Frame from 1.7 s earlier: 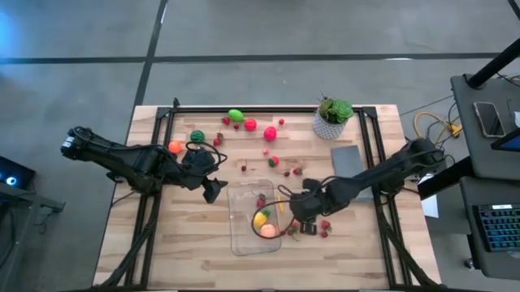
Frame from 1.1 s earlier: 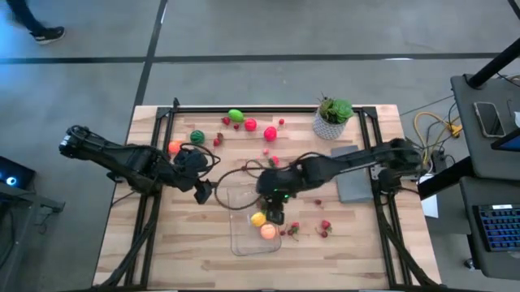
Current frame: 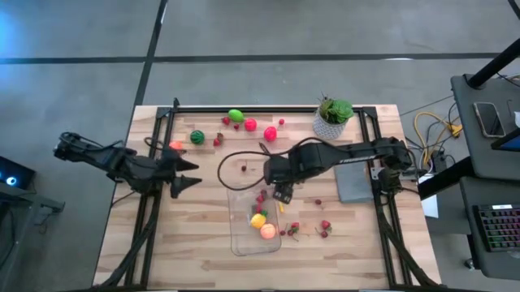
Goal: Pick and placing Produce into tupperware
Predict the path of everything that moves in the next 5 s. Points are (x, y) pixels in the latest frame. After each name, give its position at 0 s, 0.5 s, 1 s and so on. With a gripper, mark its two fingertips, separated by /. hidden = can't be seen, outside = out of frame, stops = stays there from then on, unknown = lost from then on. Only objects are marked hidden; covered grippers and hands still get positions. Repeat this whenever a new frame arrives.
robot's left gripper: (199, 168)/(202, 179) (191, 158)/(196, 167) (209, 161)/(208, 173) (223, 160)/(229, 170) (188, 136)/(200, 145) (178, 133)/(186, 145) (175, 139)/(180, 152) (178, 139)/(184, 151) (185, 131)/(192, 143) (196, 134)/(203, 145) (197, 135)/(205, 145)
robot's right gripper: (283, 185)/(290, 169) (319, 182)/(328, 169) (334, 180)/(346, 172) (333, 181)/(343, 170) (334, 179)/(343, 167) (329, 181)/(337, 169) (325, 178)/(335, 167) stops

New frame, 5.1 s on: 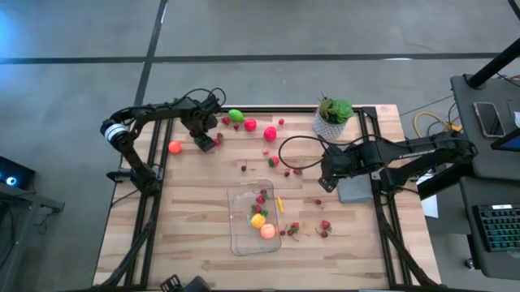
green striped toy watermelon: (200, 140) (199, 140) (223, 167) (243, 193) (243, 210) (242, 225) (247, 238) (250, 241) stops
robot's left gripper: (197, 135)/(204, 146) (197, 138)/(204, 147) (233, 152)/(235, 162) (243, 191)/(245, 203) (242, 202)/(248, 215) (247, 196)/(250, 214) (224, 183)/(220, 205) (212, 182)/(205, 202) stops
robot's right gripper: (325, 175)/(335, 164) (325, 175)/(335, 164) (325, 169)/(335, 158) (332, 170)/(341, 158) (341, 188)/(346, 174) (342, 203)/(344, 183) (329, 216)/(334, 198) (328, 230)/(334, 214) (322, 229)/(336, 220) (321, 231)/(336, 223) (319, 233)/(330, 226)

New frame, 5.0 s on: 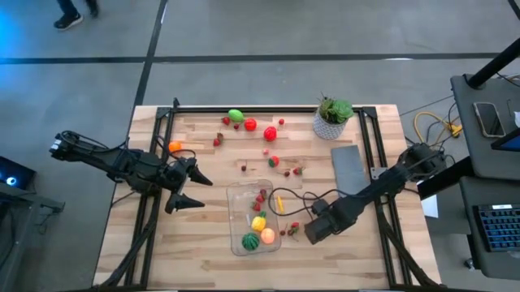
robot's left gripper: (213, 185)/(205, 205) (213, 185)/(205, 205) (212, 187)/(205, 207) (212, 188)/(205, 207) (212, 188)/(205, 207) (213, 187)/(206, 206) (212, 187)/(206, 205) (215, 189)/(210, 206) (230, 192)/(224, 209) (219, 161)/(224, 169) (210, 133)/(217, 133)
robot's right gripper: (319, 233)/(330, 226) (318, 225)/(330, 218) (321, 223)/(330, 217) (326, 224)/(332, 219) (317, 224)/(322, 221) (277, 205)/(281, 200) (256, 210)/(263, 201) (313, 208)/(321, 195) (320, 212)/(329, 203) (319, 194)/(327, 184) (313, 169)/(320, 158)

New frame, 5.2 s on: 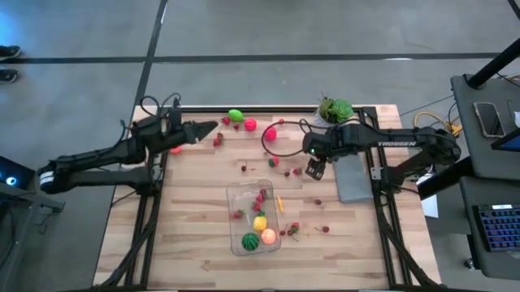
robot's left gripper: (216, 121)/(218, 122) (215, 108)/(223, 114) (175, 118)/(193, 131) (179, 128)/(190, 145) (170, 134)/(176, 150) (168, 140)/(174, 156) (174, 141)/(180, 156) (168, 142)/(177, 156) (170, 144)/(179, 156) (172, 143)/(183, 154) (171, 142)/(181, 153)
robot's right gripper: (311, 163)/(318, 152) (307, 151)/(315, 141) (307, 146)/(316, 137) (307, 146)/(316, 138) (307, 147)/(315, 139) (307, 146)/(315, 138) (306, 146)/(314, 138) (302, 144)/(311, 136) stops

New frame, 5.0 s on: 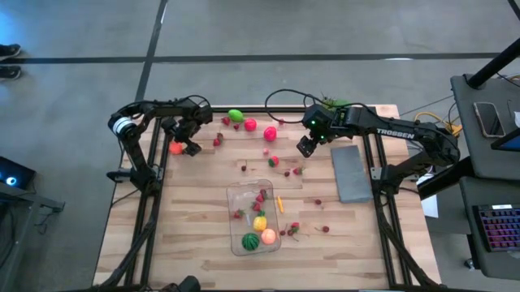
toy orange: (176, 148) (177, 148) (192, 153) (215, 162) (236, 172) (245, 190) (253, 208) (249, 215) (248, 217) (248, 214) (248, 211)
robot's left gripper: (171, 142)/(181, 153) (172, 144)/(180, 152) (182, 147)/(191, 154) (216, 130)/(225, 136) (242, 175)/(246, 185) (244, 199)/(250, 206) (251, 203)/(258, 208) (237, 188)/(249, 197) (213, 144)/(227, 155) (205, 135)/(220, 148) (210, 137)/(224, 152)
robot's right gripper: (301, 143)/(310, 135) (301, 143)/(310, 135) (301, 143)/(310, 135) (304, 145)/(312, 137) (308, 153)/(315, 143) (319, 158)/(325, 147) (319, 161)/(326, 150) (301, 149)/(308, 138) (310, 163)/(315, 151) (325, 184)/(328, 171) (321, 201)/(324, 189)

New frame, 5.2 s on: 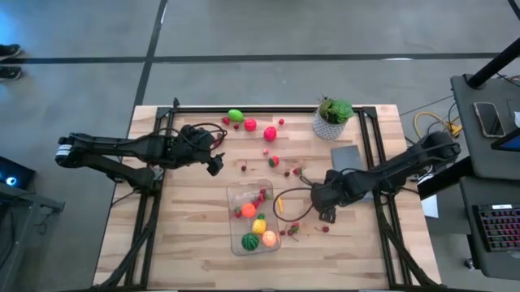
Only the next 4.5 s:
dark red toy cherry: hidden hidden hidden hidden hidden (292, 191) (267, 197) hidden hidden (250, 221)
robot's left gripper: (210, 137)/(224, 152) (210, 137)/(224, 152) (210, 137)/(224, 152) (210, 137)/(224, 152) (211, 140)/(225, 154) (213, 153)/(227, 165) (207, 163)/(215, 178) (198, 167)/(203, 183) (200, 168)/(204, 183) (205, 171)/(211, 187)
robot's right gripper: (320, 205)/(323, 193) (317, 208)/(320, 197) (317, 205)/(318, 198) (318, 204)/(318, 200) (314, 195)/(315, 192) (293, 190)/(295, 186) (255, 202)/(257, 199) (252, 208)/(260, 202) (299, 219)/(308, 210) (316, 238)/(326, 231)

